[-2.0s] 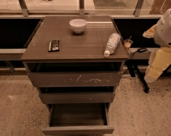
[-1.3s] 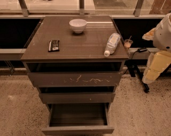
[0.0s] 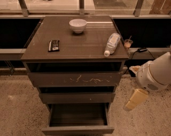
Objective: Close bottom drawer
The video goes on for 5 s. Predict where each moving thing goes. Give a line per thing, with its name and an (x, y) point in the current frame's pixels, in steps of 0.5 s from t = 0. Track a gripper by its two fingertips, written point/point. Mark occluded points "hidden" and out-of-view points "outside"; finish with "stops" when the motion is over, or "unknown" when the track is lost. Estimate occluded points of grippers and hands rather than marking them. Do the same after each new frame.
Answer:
robot gripper with yellow fingers: (129, 68)/(126, 110) (113, 83)/(113, 123) (101, 97)/(103, 134) (98, 100)/(101, 135) (97, 105)/(101, 135) (96, 111)/(101, 135) (95, 112)/(101, 135) (94, 115)/(100, 135) (92, 121)/(97, 135) (92, 126)/(94, 135) (92, 131)/(93, 133)

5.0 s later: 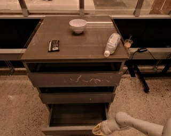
grey drawer: (78, 119) (78, 119) (78, 119) (78, 118) (78, 114) (78, 113) (78, 113) (78, 113) (78, 112) (78, 111) (79, 108)
robot gripper with yellow fingers: (92, 131)/(93, 133) (93, 133)/(94, 135) (93, 133)/(94, 135) (93, 129)/(97, 135) (94, 122)/(100, 135) (93, 125)/(98, 135) (92, 128)/(96, 135) (93, 127)/(94, 132) (94, 122)/(95, 134) (95, 117)/(96, 135) (96, 113)/(97, 135)

